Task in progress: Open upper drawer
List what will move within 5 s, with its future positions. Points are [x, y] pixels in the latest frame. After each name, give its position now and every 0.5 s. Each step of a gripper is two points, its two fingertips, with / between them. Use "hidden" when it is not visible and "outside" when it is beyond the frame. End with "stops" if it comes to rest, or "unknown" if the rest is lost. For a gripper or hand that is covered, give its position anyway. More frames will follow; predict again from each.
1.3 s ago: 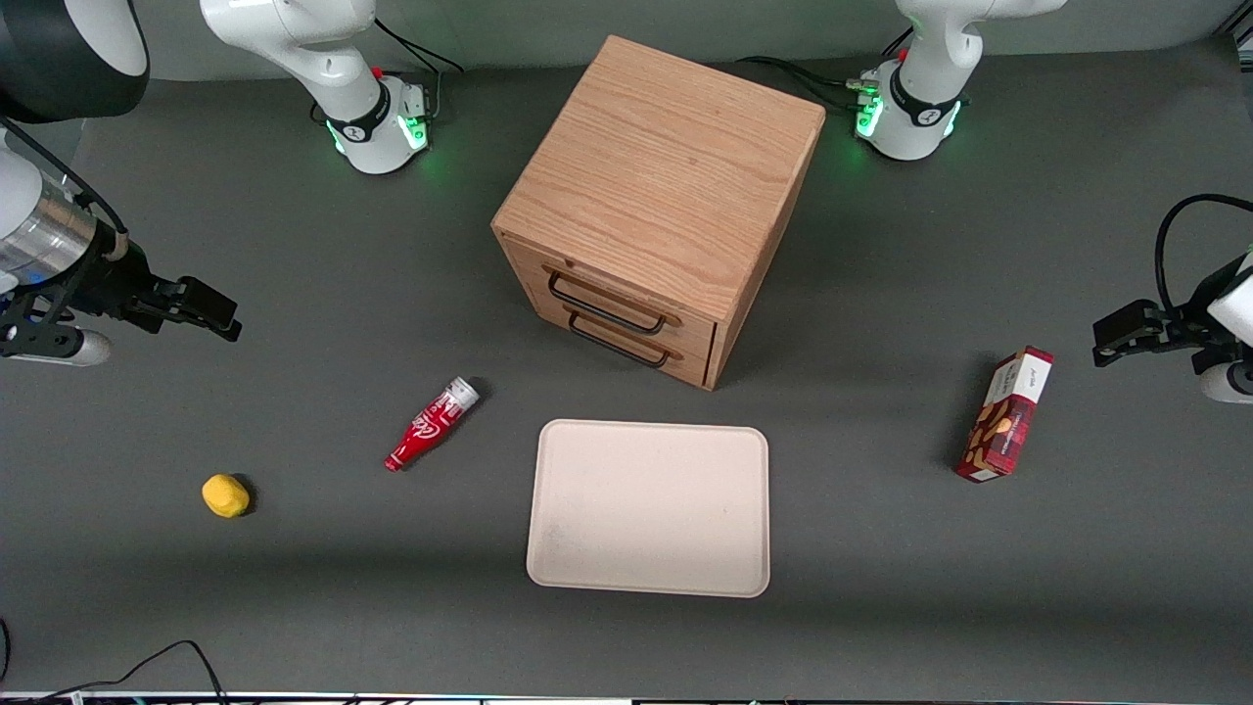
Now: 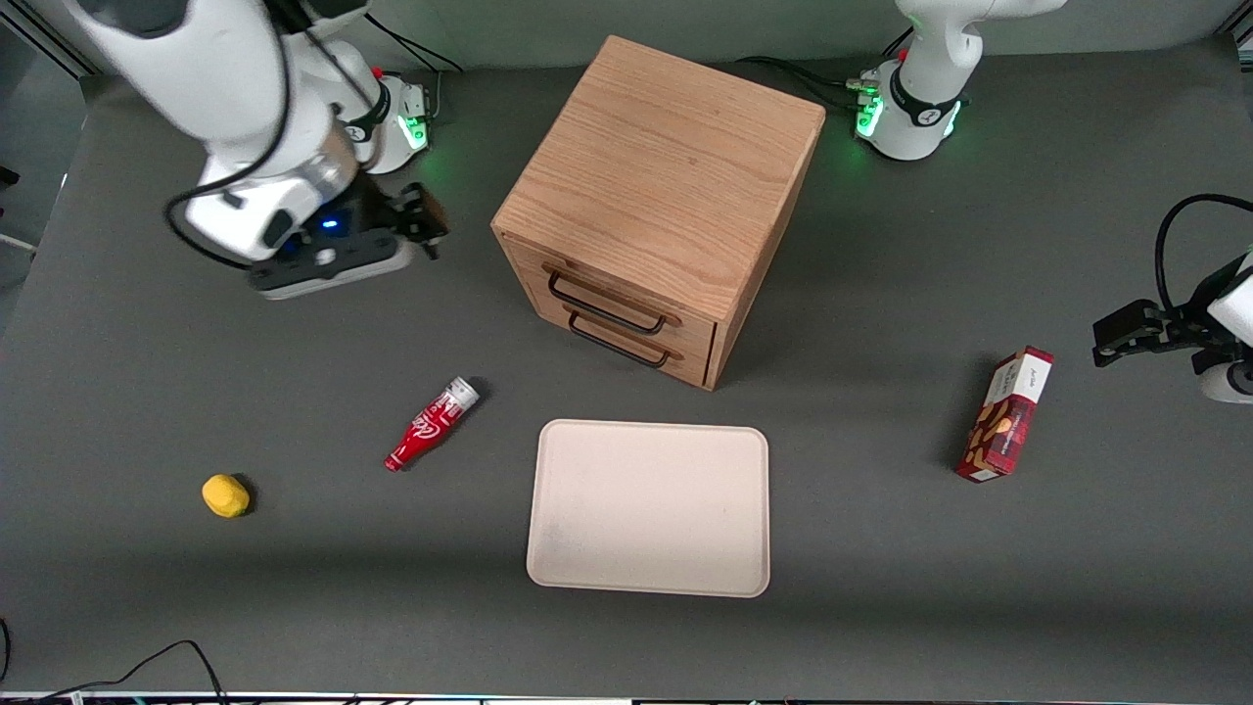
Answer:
upper wooden drawer: [644, 223] [644, 223] [644, 223] [644, 223] [644, 223] [644, 223] [635, 242] [614, 283] [584, 338] [573, 360] [576, 359]
gripper: [353, 274]/[431, 253] [472, 295]/[535, 249] [529, 334]/[568, 274] [558, 348]/[589, 289] [569, 367]/[600, 310] [584, 372]/[614, 316] [581, 393]/[609, 337] [537, 451]/[569, 393] [488, 507]/[528, 450] [464, 526]/[506, 470] [466, 519]/[509, 463]

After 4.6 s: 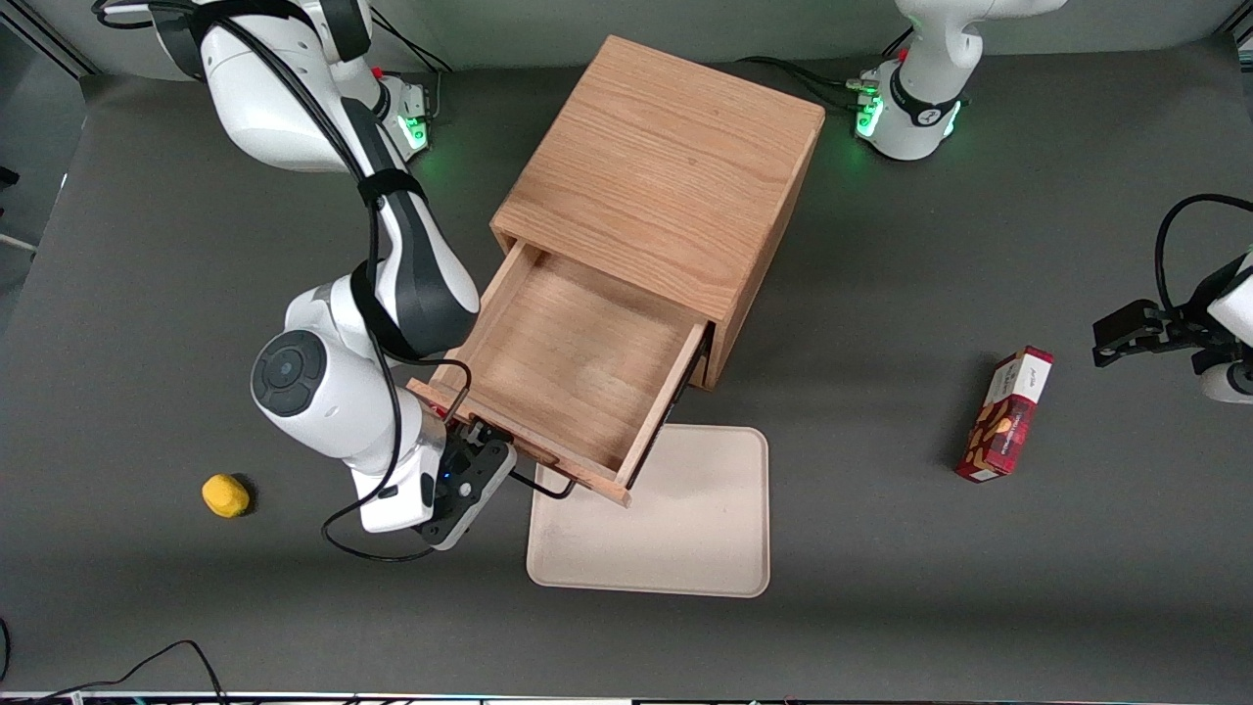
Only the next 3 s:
upper wooden drawer: [570, 366] [578, 356] [583, 343] [582, 346] [581, 350] [574, 364] [574, 364]
gripper: [464, 526]/[507, 470] [470, 509]/[511, 454] [482, 480]/[522, 427] [432, 454]/[479, 404] [259, 426]/[325, 384] [128, 378]/[201, 362] [48, 358]/[116, 367]

